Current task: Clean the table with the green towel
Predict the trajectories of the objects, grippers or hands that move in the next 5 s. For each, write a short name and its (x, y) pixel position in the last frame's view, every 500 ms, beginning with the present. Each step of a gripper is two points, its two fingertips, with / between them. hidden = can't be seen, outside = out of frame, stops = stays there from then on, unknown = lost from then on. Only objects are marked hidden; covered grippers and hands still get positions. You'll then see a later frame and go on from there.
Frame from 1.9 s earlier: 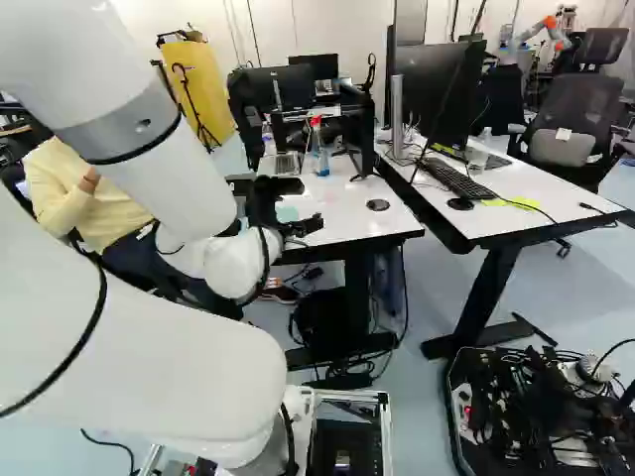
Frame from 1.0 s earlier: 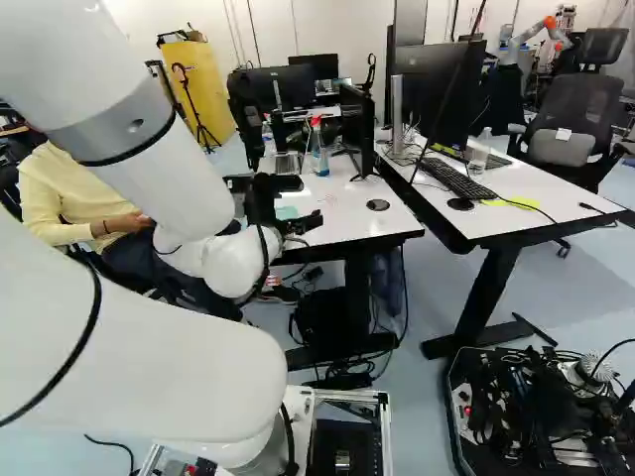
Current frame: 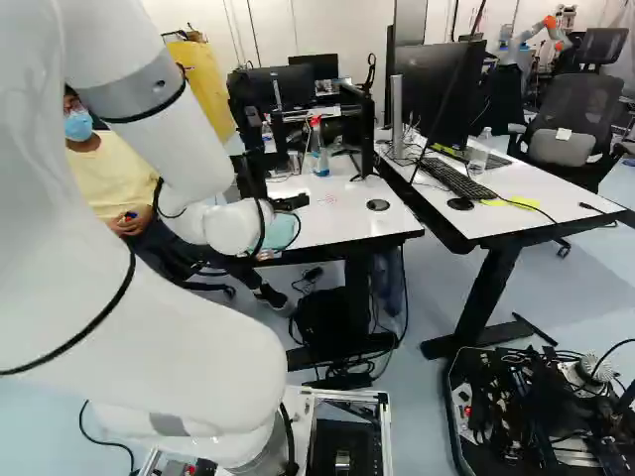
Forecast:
robot's right gripper: (262, 202)/(304, 199) (257, 203)/(297, 199) (253, 205)/(293, 201) (253, 210)/(291, 206) (253, 215)/(292, 210) (251, 216)/(290, 212) (251, 220)/(290, 216) (251, 225)/(290, 220) (253, 225)/(289, 221) (267, 224)/(278, 223) (269, 224)/(275, 223)

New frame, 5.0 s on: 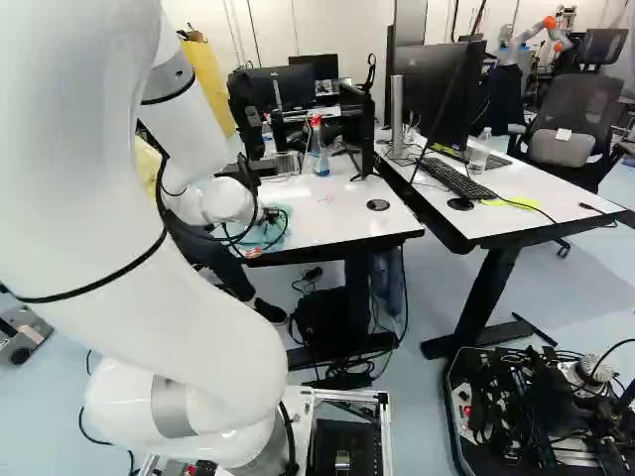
green towel: (259, 229) (259, 225) (261, 217) (266, 210) (272, 208) (282, 206) (297, 207) (312, 207) (327, 208) (340, 208) (344, 208)
robot's right gripper: (269, 224)/(275, 223) (267, 216)/(274, 216) (265, 207)/(272, 206) (268, 197)/(274, 196) (272, 193)/(279, 192) (284, 193)/(290, 193) (299, 194)/(306, 194) (315, 194)/(322, 194) (331, 195)/(338, 196) (343, 194)/(350, 195) (346, 194)/(352, 195)

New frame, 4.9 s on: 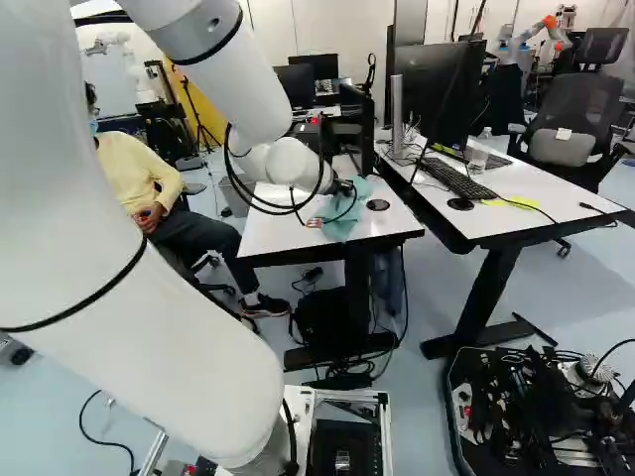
green towel: (343, 208) (346, 209) (348, 210) (347, 213) (346, 217) (345, 220) (345, 223) (344, 225) (344, 225) (346, 225) (359, 231)
robot's right gripper: (345, 194)/(351, 195) (348, 195)/(355, 196) (350, 199)/(356, 200) (350, 202)/(356, 202) (349, 205)/(355, 206) (348, 209)/(355, 210) (348, 214)/(354, 215) (347, 216)/(353, 217) (347, 217)/(353, 218) (350, 217)/(356, 219) (363, 222)/(370, 224)

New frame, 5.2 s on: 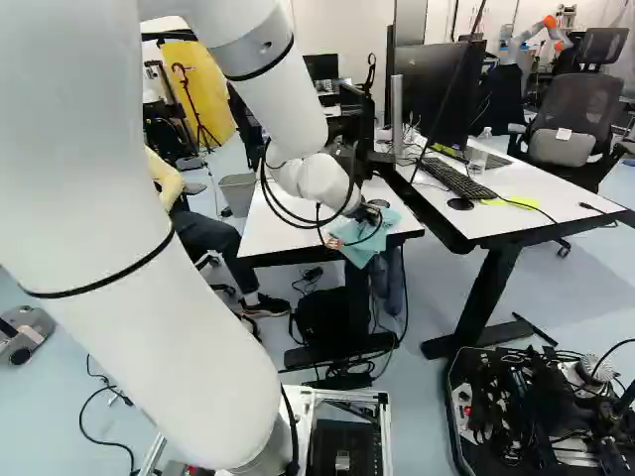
green towel: (364, 234) (378, 232) (372, 225) (364, 230) (364, 233) (377, 233) (374, 231) (366, 228) (358, 225) (350, 225) (337, 228)
robot's right gripper: (370, 223)/(376, 225) (384, 219)/(391, 221) (373, 215)/(379, 216) (358, 217)/(364, 218) (367, 223)/(374, 224) (384, 222)/(390, 224) (382, 214)/(389, 215) (368, 211)/(374, 212) (354, 215)/(360, 216) (349, 213)/(356, 214) (335, 217)/(342, 218)

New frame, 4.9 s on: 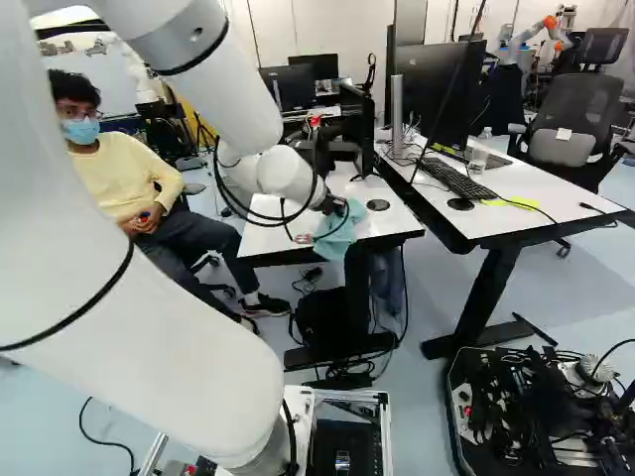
green towel: (338, 227) (333, 230) (339, 225) (345, 222) (347, 222) (346, 225) (345, 230) (346, 231) (347, 231) (349, 232) (361, 234)
robot's right gripper: (338, 215)/(344, 216) (332, 218)/(339, 219) (339, 211)/(346, 213) (346, 208)/(352, 209) (347, 211)/(353, 212) (346, 213)/(352, 214) (345, 219)/(351, 221) (344, 220)/(351, 221) (344, 220)/(351, 222) (351, 223)/(357, 224) (367, 225)/(373, 227)

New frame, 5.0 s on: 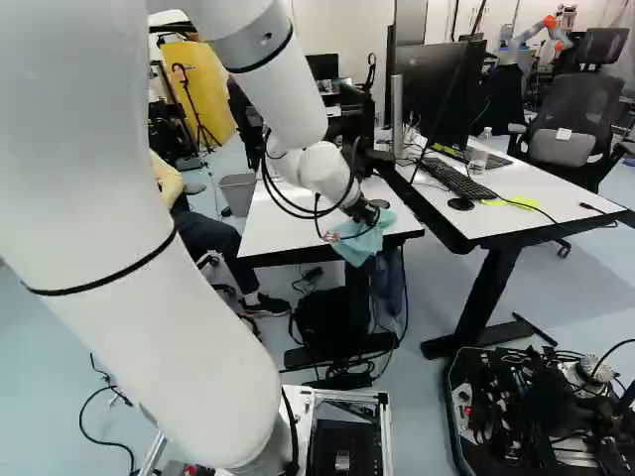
green towel: (361, 234) (378, 233) (382, 226) (371, 222) (360, 227) (363, 227) (369, 226) (375, 225) (366, 225) (356, 225) (349, 225)
robot's right gripper: (367, 225)/(373, 227) (383, 223)/(390, 226) (385, 215)/(391, 217) (370, 213)/(376, 215) (358, 217)/(364, 219) (366, 224)/(372, 226) (382, 223)/(388, 225) (380, 215)/(386, 217) (365, 214)/(371, 216) (358, 215)/(364, 216) (348, 212)/(354, 213)

